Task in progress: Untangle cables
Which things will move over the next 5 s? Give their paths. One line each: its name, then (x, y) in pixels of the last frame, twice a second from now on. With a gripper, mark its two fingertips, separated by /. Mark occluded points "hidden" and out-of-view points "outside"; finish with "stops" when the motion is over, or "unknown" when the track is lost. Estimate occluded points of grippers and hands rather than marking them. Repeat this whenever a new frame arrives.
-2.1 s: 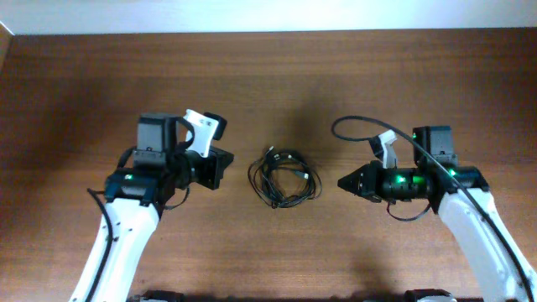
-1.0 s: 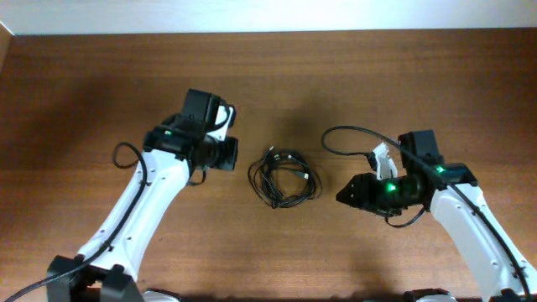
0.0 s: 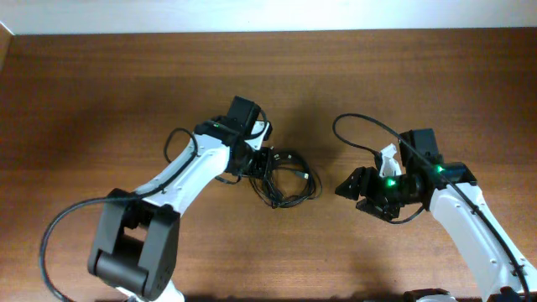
robot's left gripper: (256, 170)/(271, 171) (258, 169)/(275, 170) (257, 170)/(277, 171) (266, 171)/(267, 171) (257, 178)/(272, 179) (266, 167)/(272, 166) (266, 173)/(266, 173) stops
robot's right gripper: (337, 191)/(356, 205) (335, 189)/(357, 205) (332, 188)/(357, 213) (339, 195)/(347, 206) (324, 192)/(340, 205) (329, 193)/(339, 201) (308, 196)/(318, 205) (281, 200)/(292, 208) (266, 195)/(266, 195) (252, 182)/(252, 182) (275, 190)/(285, 194)

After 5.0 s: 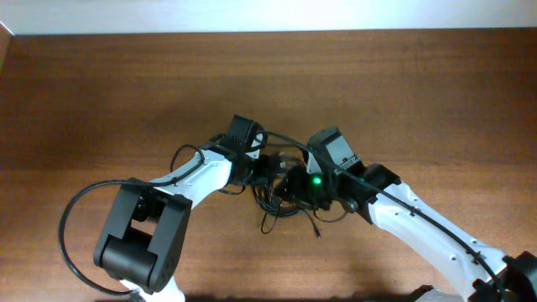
tangled black cable bundle: (284, 186) (284, 188) (284, 188) (284, 188) (284, 188) (282, 187) (279, 189) (278, 193) (276, 198) (273, 197) (270, 198)
robot's left gripper: (264, 176)/(267, 176) (264, 176)/(269, 175) (264, 176)/(269, 176) (263, 175)/(269, 175) (263, 175)/(269, 175) (264, 176)/(269, 175) (263, 175)/(269, 175) (263, 175)/(269, 175) (265, 175)/(265, 175) (249, 173)/(251, 173) (238, 183)/(242, 183)
robot's right gripper: (275, 190)/(285, 194) (274, 204)/(286, 209) (266, 199)/(270, 200) (273, 204)/(286, 209) (275, 206)/(290, 209) (268, 217)/(268, 217) (250, 211)/(251, 211) (258, 226)/(259, 225) (284, 218)/(294, 217) (303, 183)/(310, 184) (271, 183)/(279, 184)

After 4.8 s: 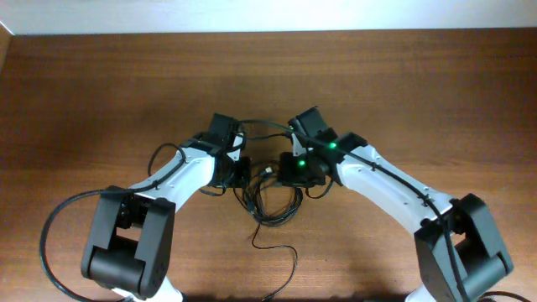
tangled black cable bundle: (271, 198) (269, 198) (268, 198) (268, 198) (268, 198) (268, 197) (268, 192) (270, 184) (276, 180) (288, 183) (291, 184)
robot's left gripper: (239, 180)/(243, 180) (239, 184)/(242, 184) (237, 183)/(241, 183) (236, 183)/(241, 182) (237, 182)/(241, 181) (238, 181)/(240, 181) (238, 181)/(240, 181) (237, 181)/(240, 181) (237, 181)/(241, 181) (234, 181)/(243, 181) (224, 178)/(257, 176)
robot's right gripper: (279, 178)/(287, 178) (266, 188)/(275, 189) (255, 196)/(267, 196) (256, 197)/(268, 196) (256, 202)/(265, 200) (271, 193)/(277, 192) (271, 195)/(271, 195) (276, 156)/(276, 156) (346, 132)/(346, 132) (402, 163)/(418, 176) (353, 164)/(368, 174)

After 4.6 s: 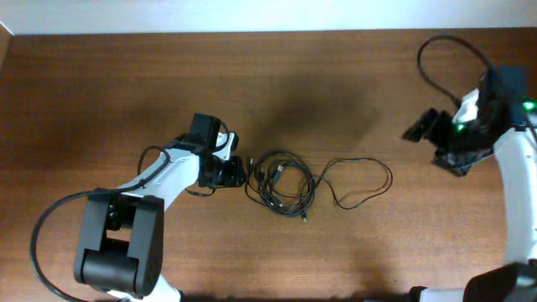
tangled black cable bundle: (291, 184) (291, 184) (291, 184) (290, 184) (289, 183) (289, 183) (289, 183) (289, 183) (287, 183) (285, 176) (289, 167)
robot's left gripper: (232, 181)/(245, 180) (224, 178)/(257, 176) stops
robot's right gripper: (403, 139)/(429, 162) (340, 171)/(350, 180) (314, 179)/(318, 184) (311, 178)/(315, 183) (311, 167)/(316, 176) (312, 170)/(317, 177) (310, 165)/(314, 172) (313, 166)/(317, 173) (309, 167)/(313, 174) (306, 137)/(306, 137) (352, 144)/(352, 144)

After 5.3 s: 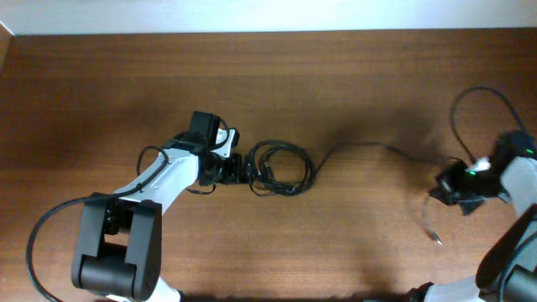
robot's left gripper: (223, 178)/(256, 176) (223, 178)/(256, 176) (224, 173)/(256, 171) (268, 146)/(276, 148) (309, 156)/(323, 157) (306, 162)/(307, 162) (309, 142)/(310, 142) (237, 121)/(246, 122) (295, 150)/(315, 155) (315, 165)/(320, 166) (312, 160)/(324, 163)
robot's right gripper: (429, 193)/(429, 193) (436, 191)/(453, 219) (394, 161)/(430, 183) (389, 159)/(425, 180) (389, 159)/(425, 180) (389, 159)/(425, 180) (389, 159)/(425, 180) (390, 152)/(425, 172) stops

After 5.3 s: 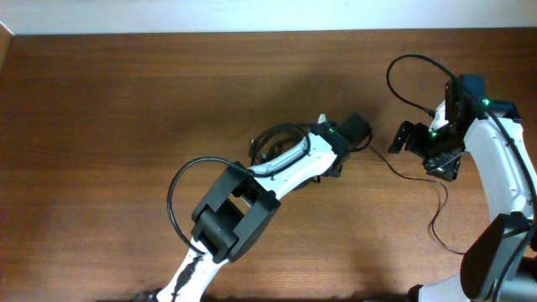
tangled black cable bundle: (300, 163) (299, 156) (298, 159) (295, 150) (293, 152) (291, 154) (289, 154) (286, 155) (282, 156) stops
robot's left gripper: (312, 162)/(317, 163) (313, 160)/(313, 160) (301, 154)/(301, 154) (285, 130)/(285, 130) (276, 127)/(276, 127) (277, 134)/(277, 134) (267, 134)/(267, 134) (263, 134)/(263, 134) (248, 130)/(264, 133) (242, 134)/(273, 138) (260, 124)/(298, 124)
robot's right gripper: (390, 151)/(425, 171) (390, 151)/(425, 171) (375, 145)/(405, 167) (359, 158)/(388, 184) (347, 141)/(356, 152) (321, 114)/(339, 134) (324, 127)/(338, 144) (343, 151)/(343, 152) (381, 189)/(381, 189) (398, 114)/(399, 114) (407, 92)/(407, 92)

